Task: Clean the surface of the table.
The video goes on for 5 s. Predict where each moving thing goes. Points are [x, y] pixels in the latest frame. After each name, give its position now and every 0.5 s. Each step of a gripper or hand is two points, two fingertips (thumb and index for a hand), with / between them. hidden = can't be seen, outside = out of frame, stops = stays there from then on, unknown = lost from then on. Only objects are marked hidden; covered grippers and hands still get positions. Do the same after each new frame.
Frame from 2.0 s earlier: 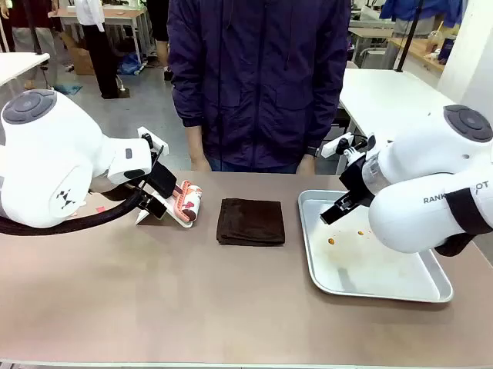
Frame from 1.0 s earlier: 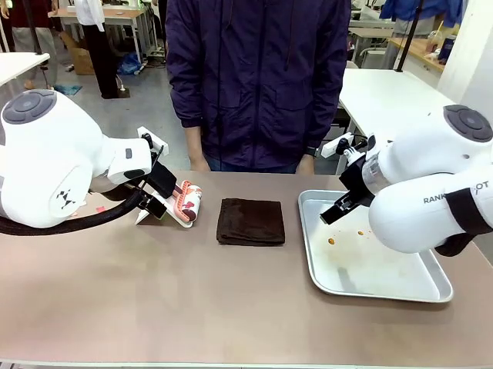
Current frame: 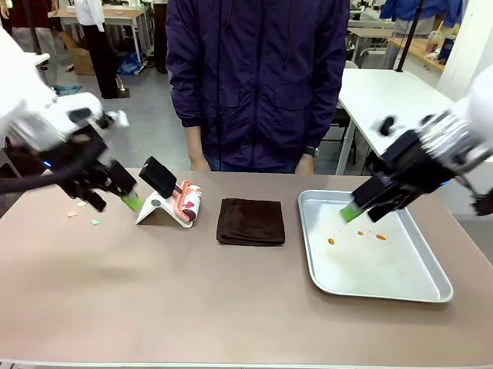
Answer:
robot's left gripper: [136, 209]/[105, 209] [32, 158]/[21, 187] outside outside outside outside [49, 148]/[33, 176] [123, 158]/[96, 179] [133, 163]/[105, 180] [138, 164]/[110, 182] [160, 170]/[133, 185]
robot's right gripper: [370, 218]/[345, 216] [477, 195]/[475, 162] outside outside outside outside [453, 191]/[440, 161] [338, 210]/[308, 192] [317, 216]/[287, 200] [315, 217]/[285, 202] [281, 212]/[251, 203]

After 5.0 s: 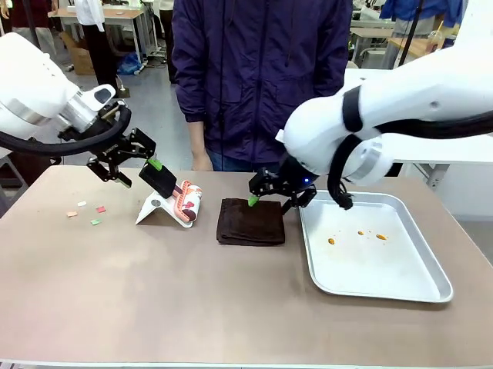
pink lint roller with black handle: [173, 190] [173, 190] [173, 190] [173, 190] [173, 190] [173, 190] [173, 188] [174, 179] [157, 164] [93, 166] [51, 181]
dark brown cloth: [250, 222] [250, 222] [250, 222] [250, 222] [250, 222] [250, 222] [250, 222] [247, 214] [268, 190] [327, 207] [385, 214]
robot's left gripper: [160, 170]/[133, 185] [166, 172]/[139, 187] [167, 171]/[140, 187] [167, 171]/[141, 187] [161, 179]/[153, 183] [162, 177]/[155, 181] [163, 176]/[157, 180] [164, 166]/[158, 170] [149, 150]/[144, 156] [52, 154]/[52, 162] outside
robot's right gripper: [281, 212]/[251, 203] [285, 213]/[254, 206] [284, 218]/[253, 212] [285, 220]/[254, 213] [273, 224]/[267, 223] [275, 224]/[265, 223] [270, 224]/[268, 223] [259, 210]/[257, 209] [267, 155]/[267, 154] [341, 184]/[341, 181] [419, 191]/[420, 189]

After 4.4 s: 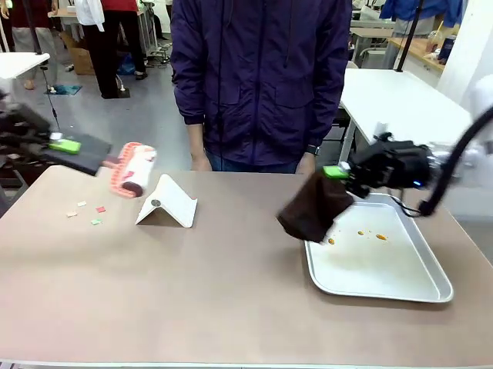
pink lint roller with black handle: [102, 163] [59, 178] [17, 192] [0, 201] stops
dark brown cloth: [316, 206] [373, 213] [431, 219] [452, 223] [452, 223] [452, 223] [452, 223] [452, 223] [438, 220] [407, 219] [390, 225]
hand on the right: [297, 178]/[302, 185] [297, 177]/[302, 185] [297, 177]/[302, 185] [296, 176]/[301, 184] [296, 176]/[301, 184] [295, 173]/[301, 180] [317, 145]/[340, 165] [320, 138]/[346, 160] [319, 137]/[345, 160] [318, 137]/[345, 160] [317, 139]/[338, 162]
robot's left gripper: [77, 151]/[75, 159] outside outside stops
robot's right gripper: [325, 176]/[326, 174] [401, 191]/[402, 189] [472, 195]/[473, 193] [475, 197]/[476, 195] [474, 197]/[476, 195] [474, 197]/[476, 195] [474, 197]/[476, 195] [474, 197]/[476, 195] [467, 197]/[467, 195] [419, 194]/[418, 192] [396, 208]/[395, 206]

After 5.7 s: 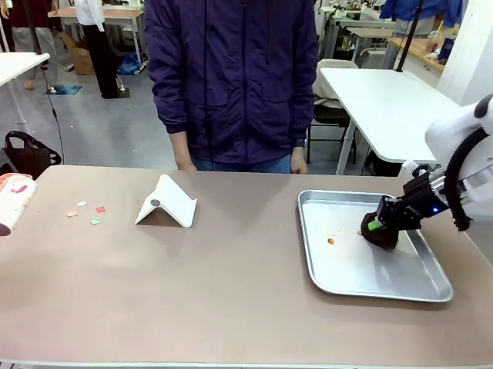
dark brown cloth: [381, 231] [363, 234] [346, 237] [340, 238] [352, 231] [370, 225] [383, 224] [392, 223] [456, 218] [465, 231] [477, 232]
hand on the left: [197, 180]/[191, 188] [192, 185]/[186, 194] [187, 191]/[182, 199] [190, 184]/[184, 192] [200, 178]/[194, 187] [204, 175]/[198, 184] [205, 171]/[200, 179] [212, 176]/[206, 184] [223, 178]/[216, 185] [220, 177]/[214, 185] [217, 178]/[211, 186]
hand on the right: [293, 172]/[298, 179] [296, 176]/[302, 183] [299, 180]/[305, 187] [300, 175]/[306, 181] [302, 177]/[307, 184] [310, 177]/[315, 184] [311, 174]/[317, 181] [308, 178]/[314, 186] [309, 179]/[314, 187] [306, 179]/[311, 187] [304, 179]/[310, 186]
robot's right gripper: [371, 229]/[370, 228] [362, 231]/[361, 230] [335, 246]/[334, 245] [325, 252]/[324, 252] [344, 239]/[343, 238] [367, 237]/[366, 236] [385, 237]/[384, 236] [387, 207]/[387, 206] [480, 191]/[482, 188] outside outside

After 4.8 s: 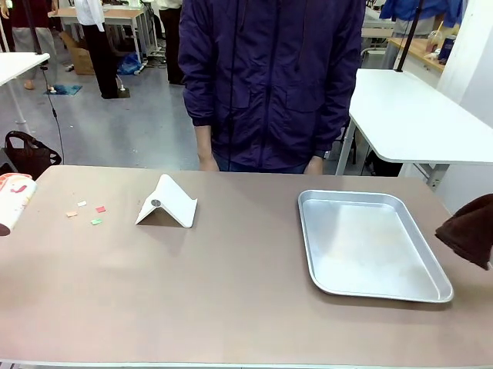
pink lint roller with black handle: [0, 200] [0, 200] [0, 200] [0, 200] [3, 199] [17, 197] [18, 195] [29, 200] [50, 197] [70, 195] [85, 193]
dark brown cloth: [479, 231] [473, 235] stops
robot's left gripper: outside outside outside outside outside outside outside [4, 188]/outside [24, 187]/[17, 193] [55, 187]/[49, 193] [70, 188]/[64, 193]

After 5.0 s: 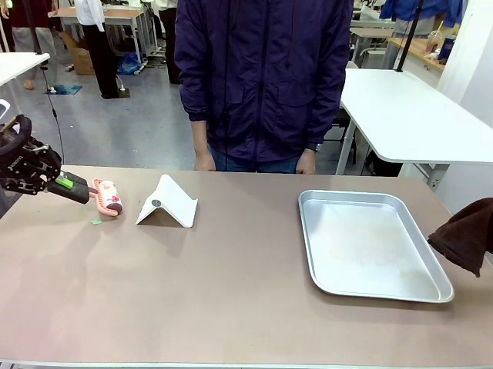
pink lint roller with black handle: [85, 193] [66, 162] [9, 185] [21, 210] [35, 215] [53, 213] [72, 210] [82, 204] [42, 160] [9, 184] [0, 207]
orange paper scrap: hidden [107, 162] [52, 186] [61, 209] hidden hidden hidden hidden hidden hidden hidden
red paper scrap: hidden hidden hidden hidden [82, 208] hidden hidden hidden hidden [30, 220] [28, 223]
green paper scrap: [96, 222] [96, 222] [96, 222] [96, 222] [96, 222] hidden hidden [108, 203] [74, 158] hidden hidden
robot's left gripper: [70, 188]/[64, 193] [45, 158]/[42, 165] outside outside [16, 212]/[11, 219] [29, 211]/[24, 217] [58, 208]/[54, 213] [70, 204]/[66, 210] [19, 151]/[20, 159] outside outside

